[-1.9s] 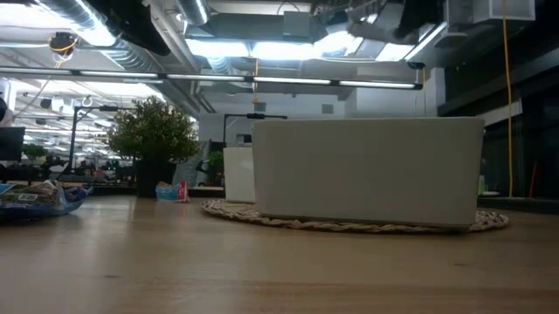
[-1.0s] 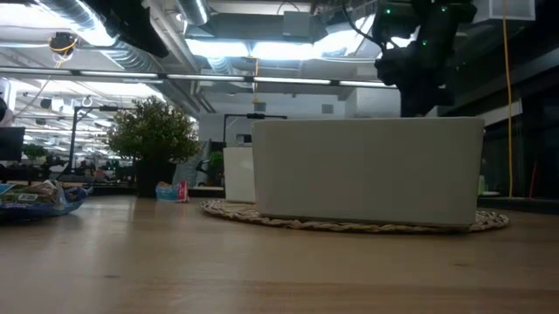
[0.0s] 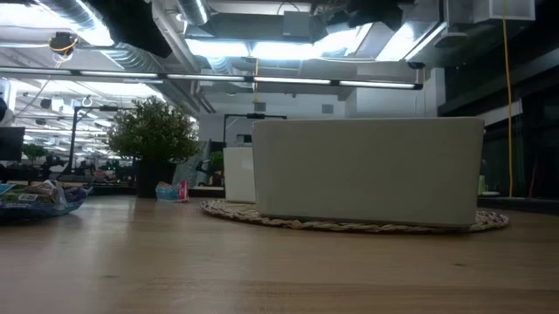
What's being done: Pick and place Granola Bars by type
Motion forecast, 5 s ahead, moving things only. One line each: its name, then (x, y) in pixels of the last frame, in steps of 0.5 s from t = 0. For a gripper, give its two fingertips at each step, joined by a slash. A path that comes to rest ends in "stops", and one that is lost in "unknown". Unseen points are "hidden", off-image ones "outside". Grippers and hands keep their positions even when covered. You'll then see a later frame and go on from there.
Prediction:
light blue and red granola bar: (172, 192) (172, 192) (172, 192) (172, 192) (172, 192) (170, 193) (200, 137) (229, 82) (235, 56) (249, 82) (263, 107)
robot's left gripper: (169, 56)/(171, 53) (186, 86)/(188, 87) (198, 132)/(193, 136) (187, 158)/(172, 160) (183, 181)/(165, 183) (176, 192)/(164, 193) (179, 167)/(179, 167) (224, 69)/(224, 69) (226, 3)/(226, 3) outside outside
robot's right gripper: (347, 10)/(349, 24) outside outside outside/(346, 4) (344, 2)/(345, 9) (345, 3)/(346, 10) (345, 3)/(346, 10) (346, 5)/(347, 12) (347, 7)/(348, 14) (354, 19)/(355, 26) (366, 34)/(366, 40)

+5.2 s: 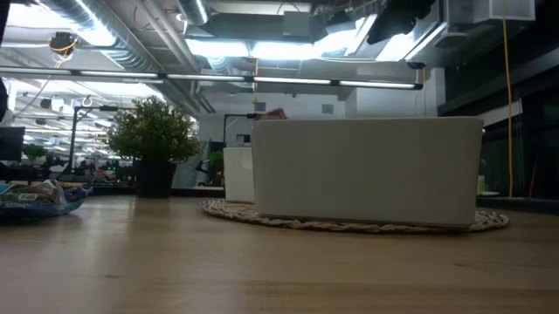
dark blue granola bar: (45, 201) (45, 201) (45, 201) (45, 201) (45, 201) (45, 201) (48, 201) (63, 201) (102, 184) (162, 113) hidden
robot's left gripper: outside outside outside (112, 30)/(73, 14) (99, 103)/(52, 96) (87, 143)/(30, 139) (79, 183)/(20, 184) (95, 200)/(58, 202) (93, 195)/(90, 195) (187, 81)/(186, 81) outside
robot's right gripper: (369, 34)/(368, 41) (368, 29)/(366, 38) (365, 24)/(362, 32) (357, 15)/(356, 24) stops

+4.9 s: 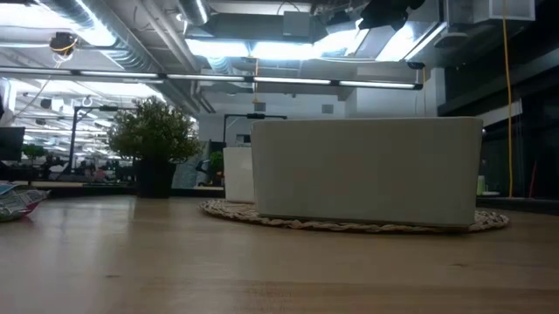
robot's left gripper: outside outside (304, 65)/(304, 65) (302, 115)/(303, 114) (283, 86)/(287, 83) outside (122, 12)/outside (22, 85)/outside (35, 148)/outside (23, 197)/outside outside
robot's right gripper: (361, 15)/(358, 25) (364, 19)/(361, 29) (368, 23)/(364, 32) (374, 29)/(371, 38) (374, 29)/(370, 38) (373, 28)/(369, 37) stops

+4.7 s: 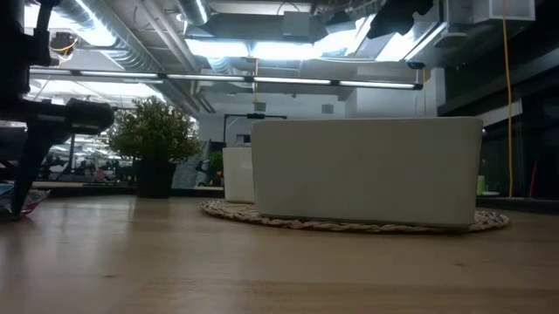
red and white granola bar: (12, 203) (3, 199) (95, 93) (176, 5) hidden (320, 24) (328, 38) hidden hidden hidden hidden
robot's left gripper: (13, 213)/outside outside (86, 116)/(84, 116) outside outside (335, 29)/(335, 28) (341, 39)/(341, 27) outside outside (23, 39)/outside outside

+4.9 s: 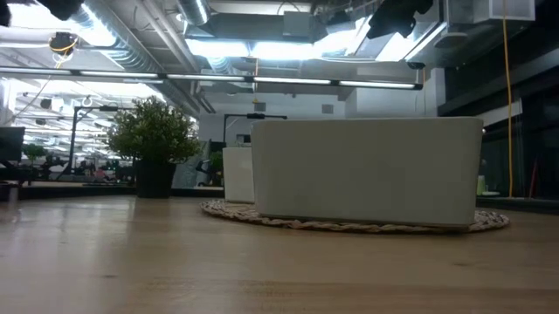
robot's left gripper: outside outside outside outside (187, 8)/(188, 6) outside outside (281, 83)/(282, 82) (273, 130)/(276, 128) (268, 74)/(274, 61) outside
robot's right gripper: (369, 24)/(367, 35) (370, 22)/(367, 34) (371, 23)/(368, 34) (371, 23)/(368, 34) (371, 21)/(367, 32) (371, 21)/(367, 32) (371, 22)/(368, 34) (371, 21)/(368, 33) (371, 19)/(367, 31) outside outside

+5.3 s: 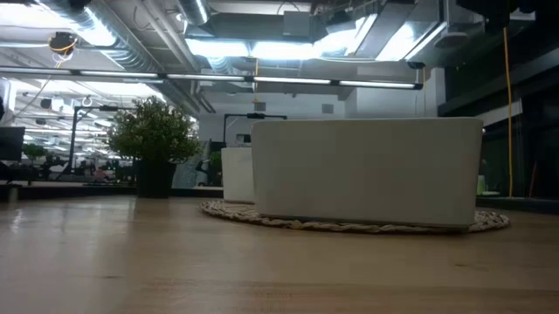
robot's left gripper: outside (132, 36)/(115, 4) (162, 85)/(155, 67) (156, 120)/(153, 114) stops
robot's right gripper: outside (471, 13)/(460, 26) (474, 19)/(463, 33) outside/(457, 2) (454, 48)/(438, 58) (452, 59)/(438, 64) (449, 72)/(436, 78) stops

